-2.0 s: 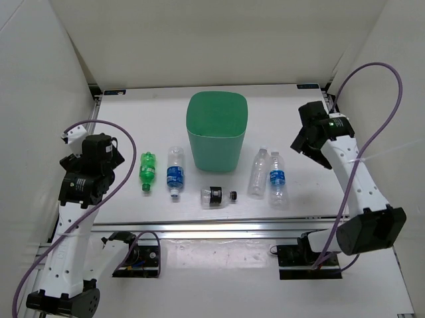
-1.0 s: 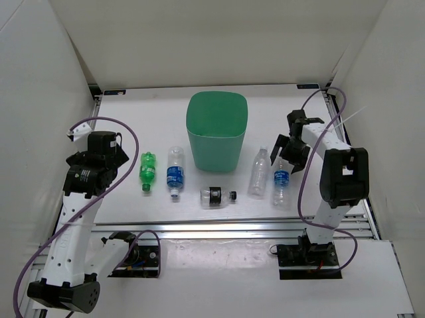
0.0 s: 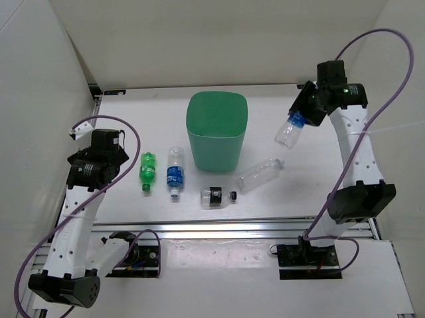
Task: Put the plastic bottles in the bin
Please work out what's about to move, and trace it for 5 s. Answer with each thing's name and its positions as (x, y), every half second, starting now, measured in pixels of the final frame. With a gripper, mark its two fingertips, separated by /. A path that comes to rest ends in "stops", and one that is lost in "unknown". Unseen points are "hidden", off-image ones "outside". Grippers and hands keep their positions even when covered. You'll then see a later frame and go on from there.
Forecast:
clear bottle with blue label: (295, 123) (260, 106) (229, 122) (220, 132) (226, 134) (226, 134) (226, 134) (226, 134) (225, 135) (222, 135) (215, 133)
clear unlabelled bottle: (260, 175) (259, 174) (258, 172) (259, 173) (253, 170) (252, 171) (250, 172) (255, 170) (240, 146) (224, 123) (222, 134)
robot's left gripper: (92, 172)/(115, 156) (93, 170)/(115, 155) (94, 167)/(116, 152) (96, 170)/(117, 154) (97, 172)/(118, 156) (97, 171)/(118, 155) (97, 172)/(118, 156) (96, 172)/(117, 156) (99, 169)/(120, 153) (108, 169)/(129, 155) (127, 170)/(148, 161)
robot's right gripper: (289, 114)/(303, 122) (234, 86)/(246, 92) (246, 81)/(265, 92) (271, 144)/(284, 162) (259, 142)/(272, 159) (258, 151)/(267, 162) (259, 154)/(265, 159) (269, 149)/(275, 154) (294, 72)/(301, 78) (222, 85)/(247, 87) (250, 68)/(279, 70)

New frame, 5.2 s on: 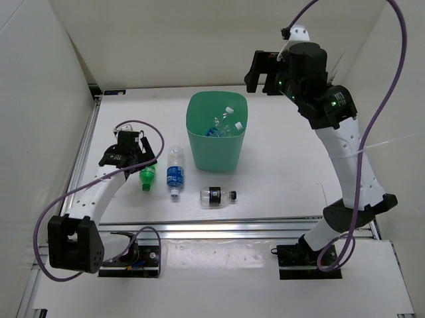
green bottle: (147, 171) (148, 171) (164, 134) (188, 99) (202, 132) stops
clear bottle with blue label: (175, 172) (175, 172) (175, 172) (175, 172) (175, 172) (175, 172) (171, 173) (167, 79) (219, 123) (215, 125) (214, 126)
robot's left gripper: (130, 169)/(151, 161) (138, 174)/(154, 167) (141, 142)/(157, 135) (192, 94)/(211, 92) (140, 121)/(162, 111) (159, 162)/(178, 155) (165, 172)/(177, 167) (159, 72)/(174, 66) (208, 98)/(229, 98) (97, 94)/(123, 81) (102, 149)/(126, 135)
robot's right gripper: (246, 77)/(274, 78) (247, 90)/(275, 88) (253, 96)/(281, 93) (252, 96)/(280, 93) (251, 96)/(279, 94) (249, 97)/(276, 94) (249, 100)/(276, 98) (250, 102)/(277, 100) (249, 102)/(276, 100) (206, 146)/(225, 128) (203, 201)/(211, 179)

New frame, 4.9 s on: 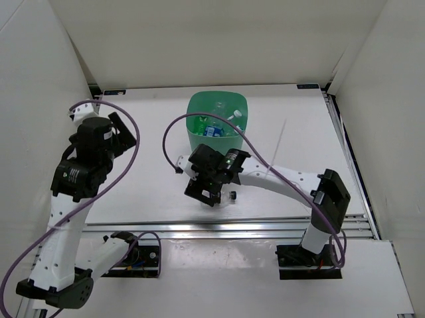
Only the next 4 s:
small bottle with black label: (218, 196) (218, 196) (220, 201) (197, 166) (220, 106) (221, 97) (219, 98) (218, 108) (218, 123)
robot's left gripper: (103, 147)/(128, 133) (101, 154)/(126, 142) (95, 161)/(120, 147) (95, 165)/(120, 150) (99, 166)/(123, 152) (100, 166)/(124, 152) (102, 165)/(126, 151) (103, 163)/(127, 150) (99, 168)/(123, 153)
robot's right gripper: (204, 202)/(212, 179) (201, 195)/(212, 176) (211, 211)/(221, 197) (184, 170)/(196, 158) (208, 94)/(226, 88) (206, 89)/(222, 84) (204, 88)/(220, 83) (199, 100)/(221, 94) (252, 94)/(276, 100)

